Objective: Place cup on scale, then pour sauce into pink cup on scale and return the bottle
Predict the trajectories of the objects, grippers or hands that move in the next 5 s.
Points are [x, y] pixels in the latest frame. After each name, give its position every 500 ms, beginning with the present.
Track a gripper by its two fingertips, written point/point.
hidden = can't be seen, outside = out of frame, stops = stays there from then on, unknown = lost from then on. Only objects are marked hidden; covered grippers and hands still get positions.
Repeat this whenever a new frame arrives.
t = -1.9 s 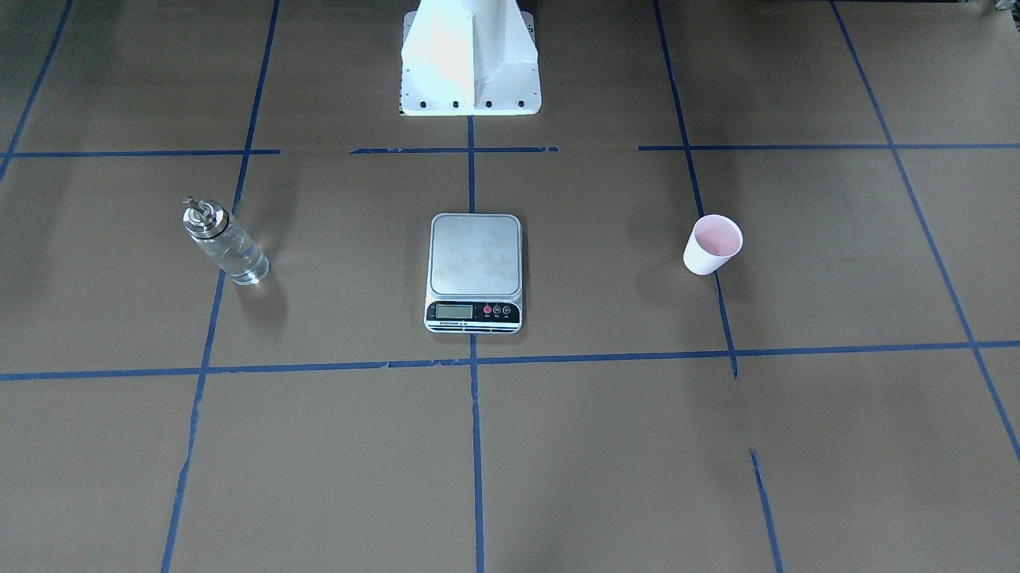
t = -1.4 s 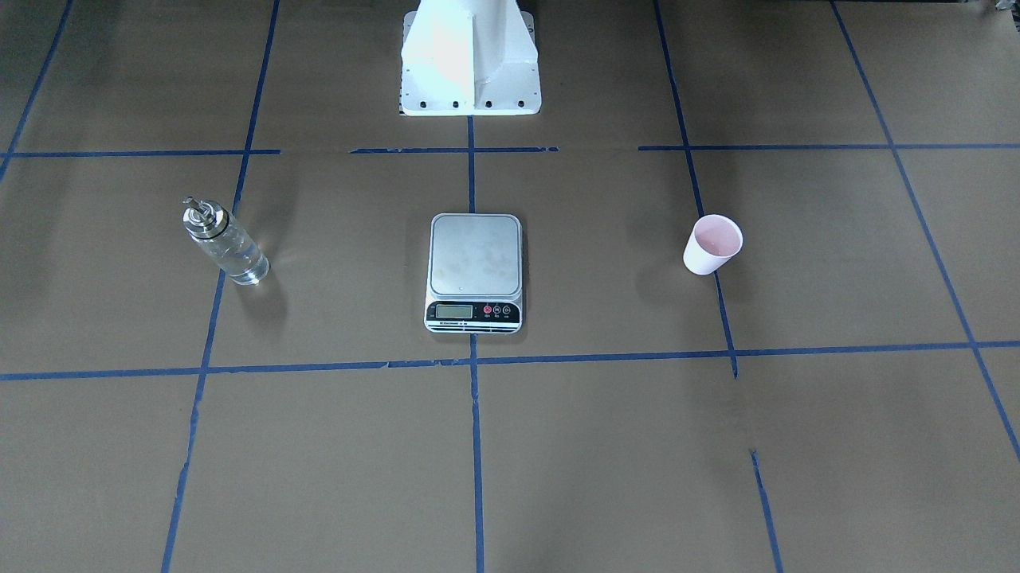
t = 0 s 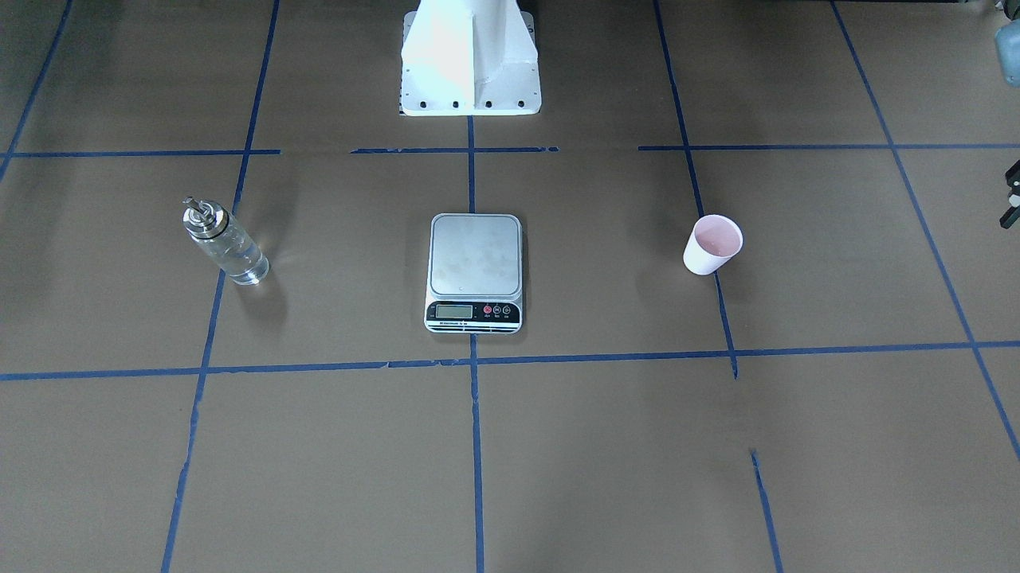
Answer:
pink cup: [712, 245] [712, 245] [712, 245] [712, 245] [712, 245] [711, 243] [692, 239] [614, 240] [535, 242] [501, 238] [483, 233]
robot's left gripper: outside/[1006, 228] outside/[982, 219] [894, 247]/[834, 213] [810, 244]/[760, 232] [768, 237]/[735, 232] [753, 236]/[730, 233] [737, 234]/[736, 234] [686, 229]/[685, 229] [564, 232]/[562, 232] [513, 228]/[511, 228] [504, 225]/[500, 225]

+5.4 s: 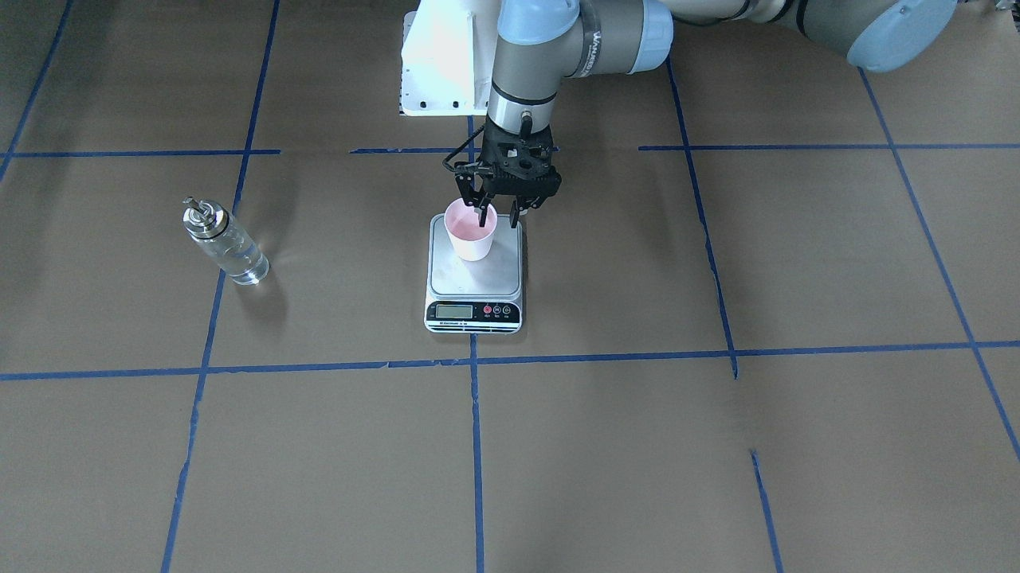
robot's left gripper: [512, 222]/[486, 220] [570, 202]/[510, 189] [775, 236]/[706, 214] outside/[985, 254] outside outside outside stops
robot's right gripper: outside outside outside [20, 166]/outside [149, 129]/[90, 142] [244, 132]/[183, 134] [279, 181]/[223, 182] [288, 222]/[236, 223] [274, 237]/[219, 237] [261, 249]/[205, 247] [256, 254]/[201, 252]

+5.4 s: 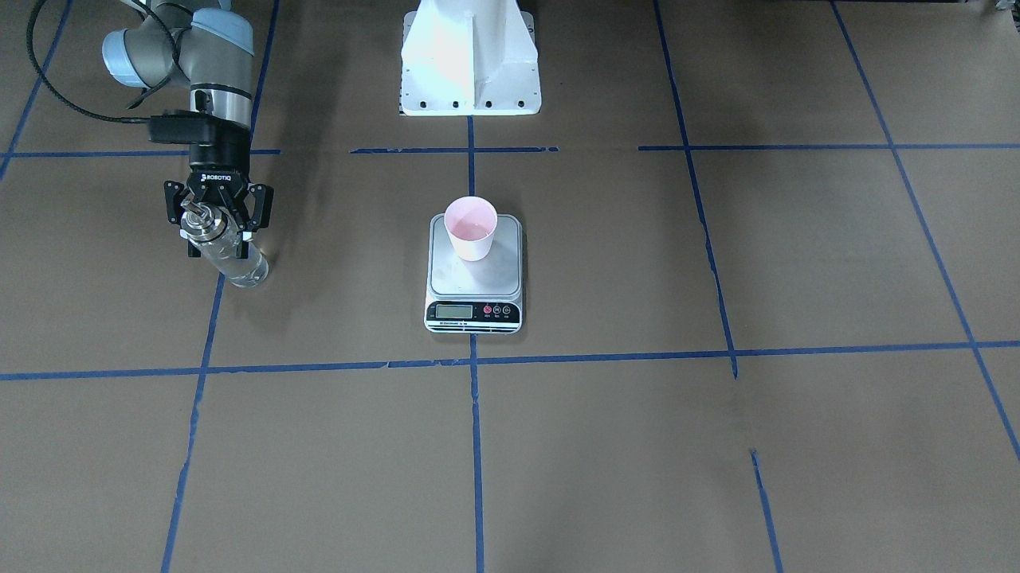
clear glass bottle with metal spout: [225, 245] [232, 226] [276, 217] [286, 221] [297, 227] [313, 233] [328, 238] [340, 239] [350, 236] [360, 233] [362, 232]
robot's right gripper: [243, 259]/[200, 257] [256, 243]/[207, 243] [310, 231]/[260, 235] [319, 237]/[270, 240] [323, 240]/[276, 241] [336, 243]/[295, 239] [363, 253]/[334, 245] [365, 264]/[348, 256] [384, 264]/[378, 255] [386, 255]/[387, 242] [383, 254]/[385, 241]

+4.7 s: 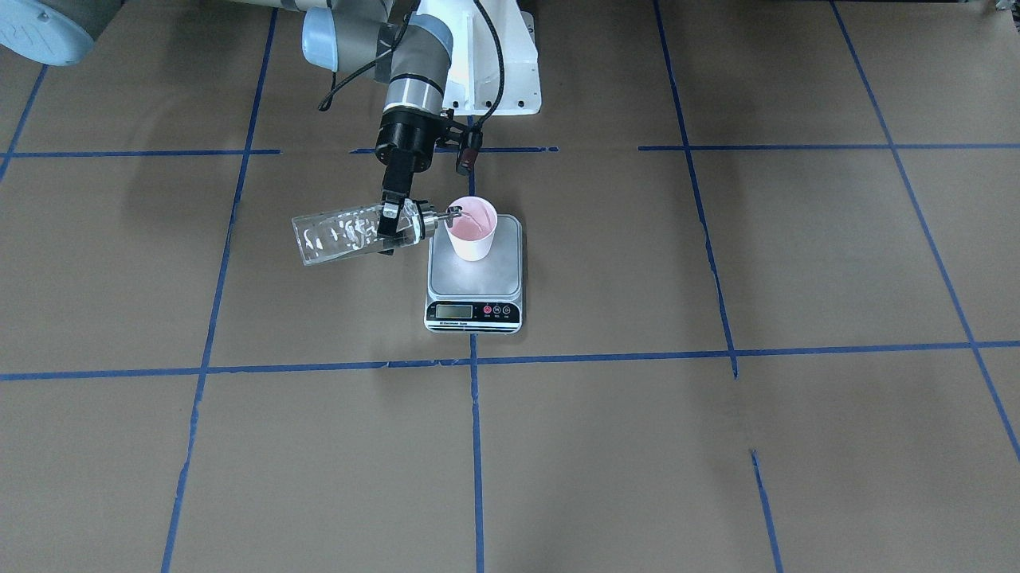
clear glass bottle with metal spout: [363, 232] [362, 232] [360, 231] [360, 231] [360, 231] [360, 227] [360, 222] [365, 208] [370, 195] [360, 194] [318, 205]
robot's right gripper: [385, 254]/[387, 242] [382, 254]/[384, 241] [382, 254]/[384, 241] [382, 254]/[384, 241] [382, 254]/[384, 241] [382, 254]/[382, 240] [388, 243]/[375, 230] [388, 237]/[359, 228] [401, 210]/[355, 211] [392, 199]/[344, 205] [344, 221]/[299, 230]

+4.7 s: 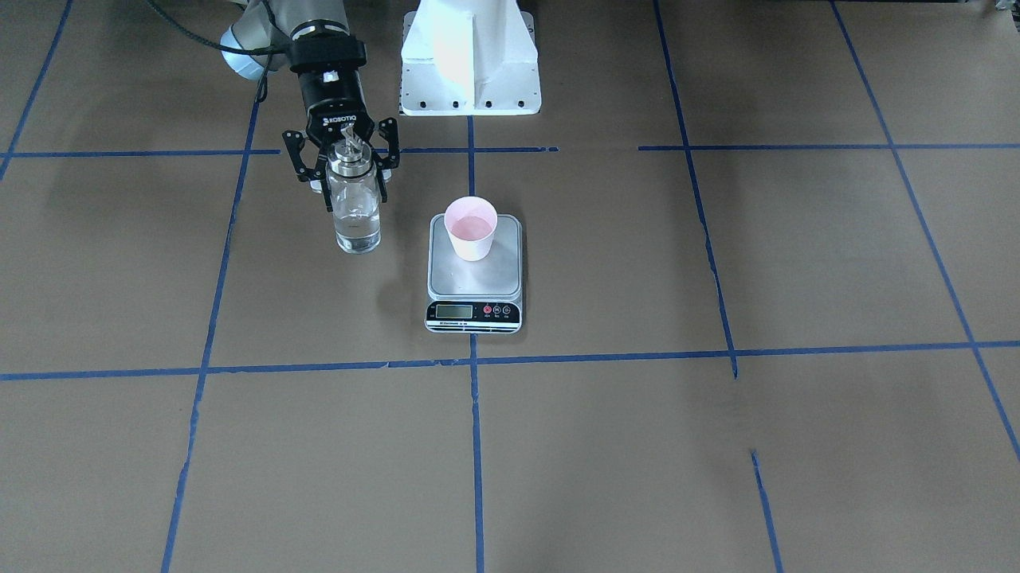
clear glass bottle with metal spout: [354, 196] [299, 211] [243, 225] [216, 234] [214, 237] [212, 240] stops
robot's right gripper: [382, 204]/[335, 212] [299, 230]/[253, 237] [239, 242]/[195, 245] [236, 249]/[194, 252] [235, 254]/[192, 256] [232, 254]/[189, 256] [232, 254]/[188, 256] [234, 253]/[189, 255] [239, 249]/[184, 251] stops

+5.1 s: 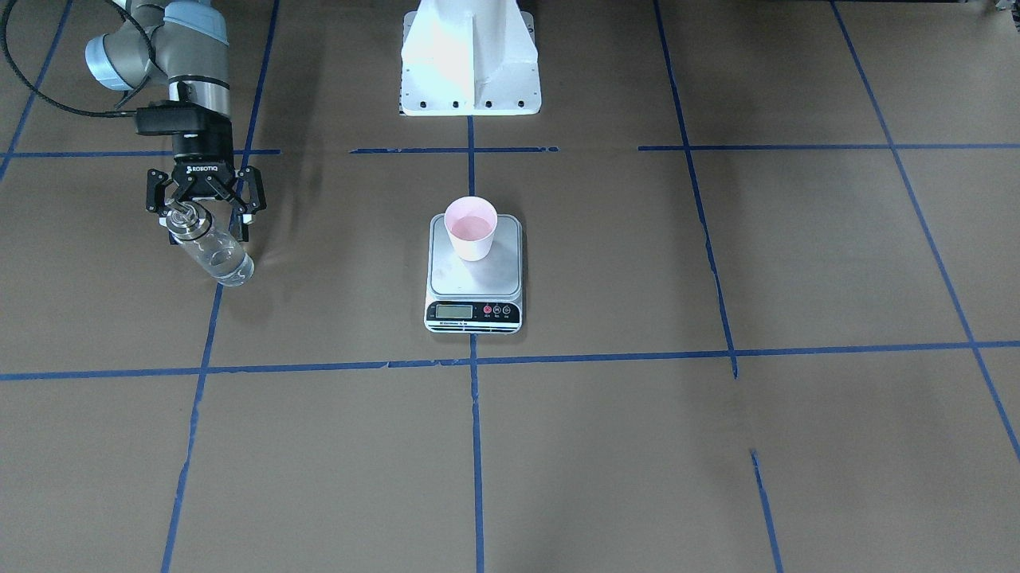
robot's right gripper: [243, 243]/[182, 245] [246, 232]/[185, 235] [241, 218]/[181, 221] [207, 218]/[145, 219] [172, 233]/[107, 232] [125, 252]/[54, 256] [45, 245]/outside outside outside outside outside

